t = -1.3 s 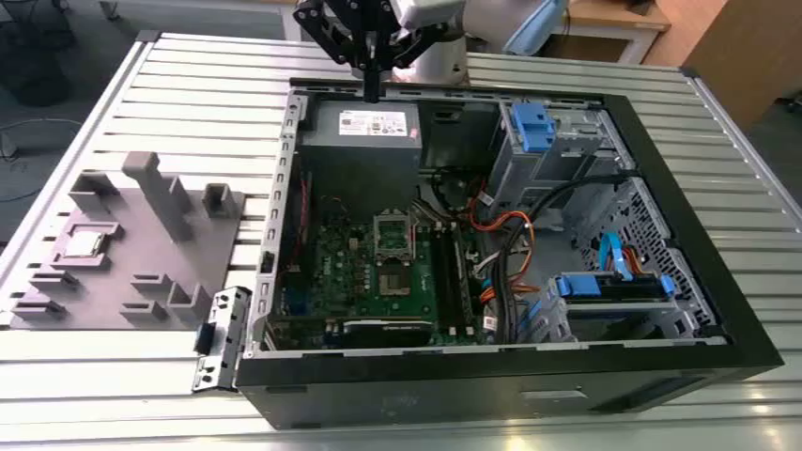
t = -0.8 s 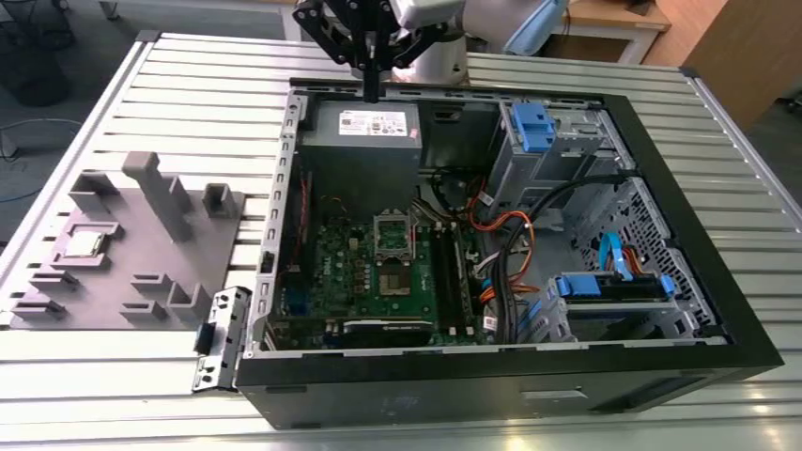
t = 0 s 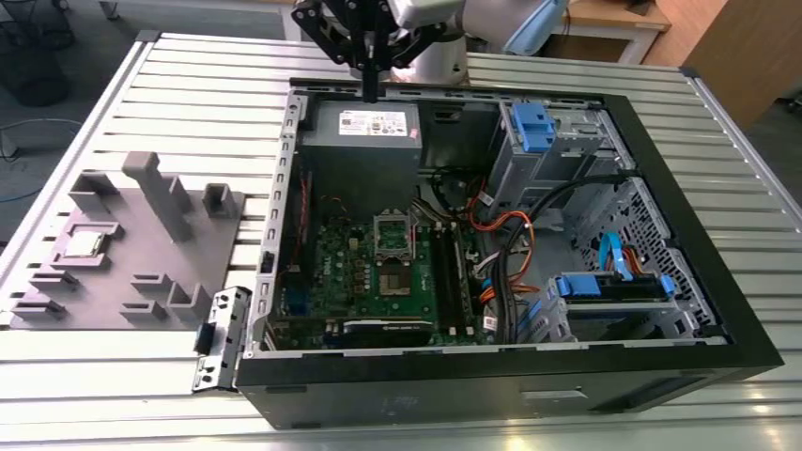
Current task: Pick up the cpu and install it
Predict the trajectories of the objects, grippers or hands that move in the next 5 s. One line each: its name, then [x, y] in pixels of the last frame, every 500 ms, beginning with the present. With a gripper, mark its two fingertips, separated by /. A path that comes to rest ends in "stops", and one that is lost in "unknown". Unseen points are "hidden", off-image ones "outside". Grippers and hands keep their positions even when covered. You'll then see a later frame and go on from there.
gripper: [372, 104]/[372, 104] [371, 104]/[371, 104] [371, 104]/[370, 104] [371, 104]/[370, 104] [368, 104]/[368, 104] [363, 104]/[363, 104] [362, 104]/[362, 104] [360, 104]/[359, 104] [350, 104]/[349, 104] [338, 104]/[337, 104] [327, 103]/[327, 103]

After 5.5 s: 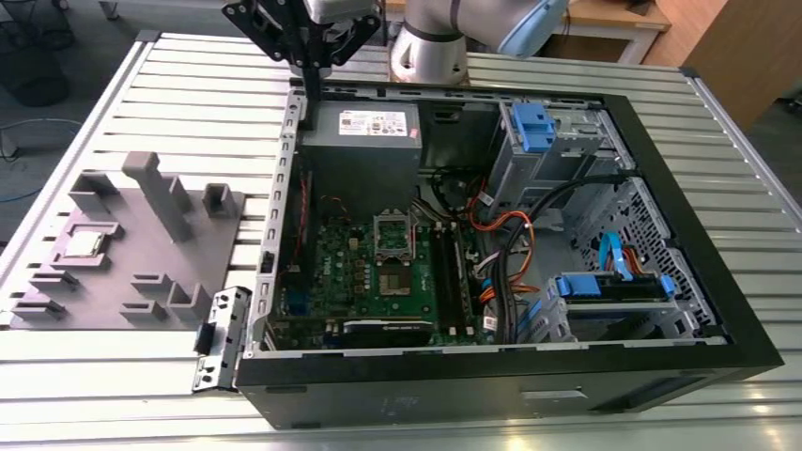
gripper: [317, 103]/[316, 103] [313, 103]/[313, 103] [313, 103]/[313, 103] [313, 103]/[312, 103] [307, 103]/[307, 103] [299, 103]/[298, 103] [290, 103]/[290, 103] [279, 102]/[279, 102] [269, 102]/[268, 102] [259, 102]/[259, 102] [252, 102]/[251, 102]

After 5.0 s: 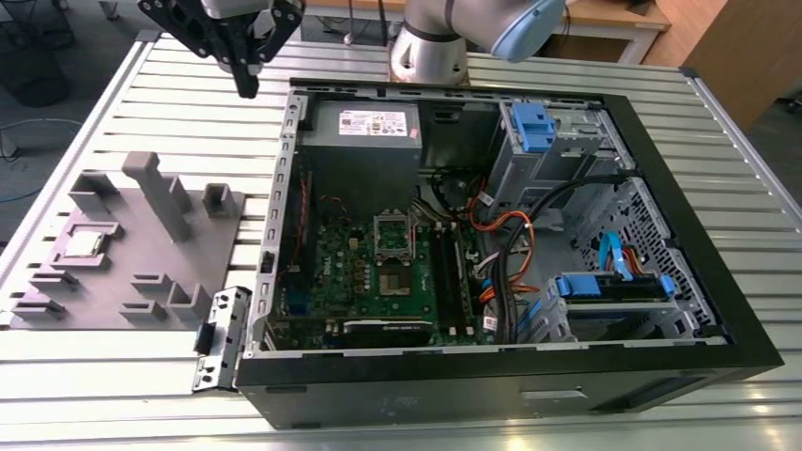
gripper: [252, 102]/[251, 102] [245, 102]/[244, 102] [237, 102]/[237, 102] [229, 102]/[228, 102] [219, 102]/[219, 102] [208, 102]/[208, 102] [196, 102]/[196, 102] [187, 102]/[186, 101] [177, 101]/[176, 101] [168, 101]/[167, 101] [160, 101]/[159, 101]

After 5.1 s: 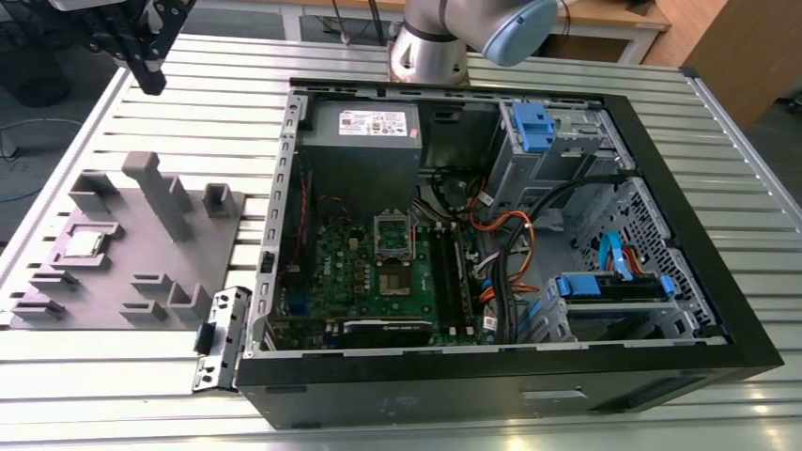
gripper: [159, 101]/[158, 101] [159, 101]/[158, 101] [157, 101]/[156, 101] [154, 101]/[154, 101] [154, 101]/[153, 101] [152, 101]/[152, 101] [150, 101]/[150, 101] [146, 101]/[145, 101] [142, 101]/[141, 101] [135, 101]/[134, 101] [127, 101]/[127, 101]

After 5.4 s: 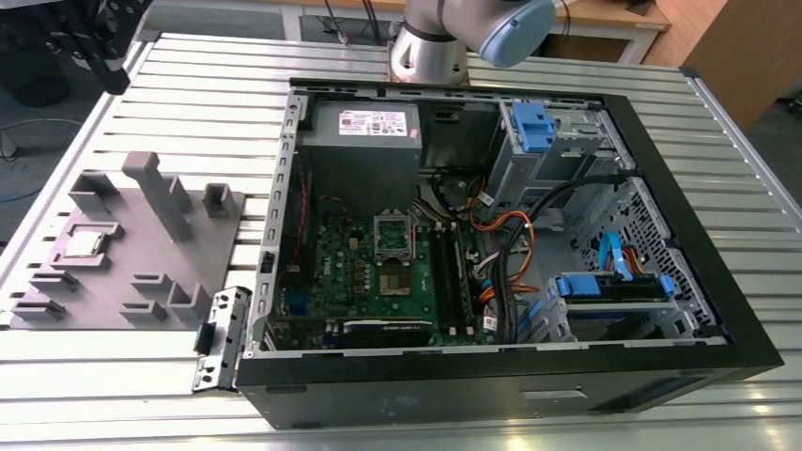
gripper: [122, 102]/[121, 102] [121, 102]/[120, 102] [121, 102]/[120, 102] [119, 102]/[119, 102] [117, 103]/[117, 103] [114, 104]/[113, 104] [113, 104]/[112, 104] [112, 104]/[112, 104] [110, 104]/[109, 104] [106, 105]/[105, 105] [104, 107]/[103, 107]

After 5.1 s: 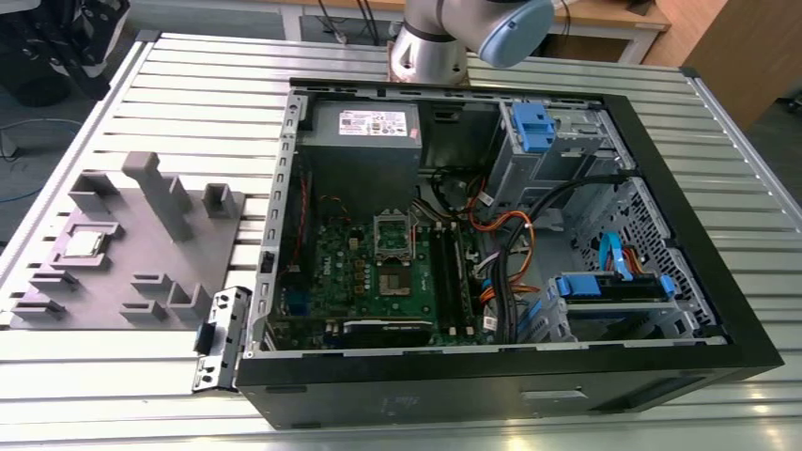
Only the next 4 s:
gripper: [103, 108]/[102, 108] [100, 112]/[99, 112] [98, 116]/[97, 116] [96, 122]/[96, 122] [97, 124]/[96, 124] [98, 125]/[97, 125] [97, 126]/[96, 126] [93, 130]/[93, 130] [87, 134]/[87, 134]

